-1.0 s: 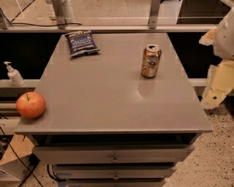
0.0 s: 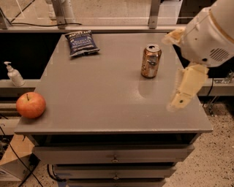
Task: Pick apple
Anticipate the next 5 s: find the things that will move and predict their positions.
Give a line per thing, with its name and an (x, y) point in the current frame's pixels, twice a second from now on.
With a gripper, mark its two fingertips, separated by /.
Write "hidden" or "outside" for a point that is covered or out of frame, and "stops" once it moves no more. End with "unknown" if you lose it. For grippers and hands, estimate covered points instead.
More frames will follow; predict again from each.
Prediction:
red apple: (31, 105) (31, 105) (31, 105) (31, 105) (31, 105) (31, 105) (31, 105) (31, 105) (31, 105) (40, 95) (49, 86)
robot gripper: (163, 41)/(171, 108) (136, 44)/(141, 114) (126, 46)/(129, 113) (108, 52)/(109, 113) (78, 60)/(80, 118) (52, 67)/(55, 121) (32, 70)/(37, 124) (24, 78)/(30, 127) (21, 88)/(26, 128) (32, 80)/(35, 115) (43, 73)/(44, 102)

